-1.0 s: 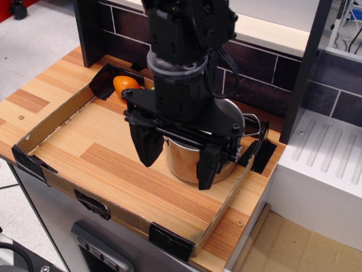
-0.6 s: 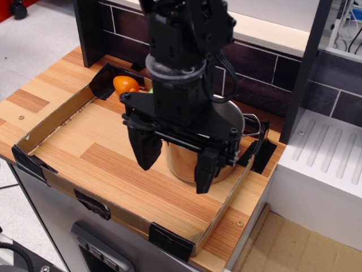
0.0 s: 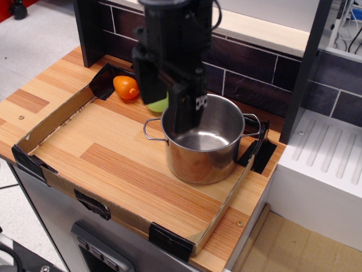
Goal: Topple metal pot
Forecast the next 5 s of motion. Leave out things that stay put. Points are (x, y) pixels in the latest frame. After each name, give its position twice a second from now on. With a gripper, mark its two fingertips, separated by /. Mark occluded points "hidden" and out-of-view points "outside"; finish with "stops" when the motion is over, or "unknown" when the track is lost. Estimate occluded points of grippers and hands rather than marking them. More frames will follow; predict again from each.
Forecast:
metal pot: (203, 139) (203, 139) (203, 139) (203, 140) (208, 144) (211, 146) (200, 144) (174, 128) (162, 128) (190, 157) (188, 154)
black robot gripper: (148, 103)/(180, 133) (169, 80)/(195, 104) (188, 88)/(211, 113) (193, 100)/(209, 123) (192, 110)/(196, 114) (190, 112)/(194, 116) (189, 117)/(192, 122) (165, 105)/(168, 110) (150, 105)/(153, 110) (143, 149)/(156, 165) (137, 129)/(149, 146)

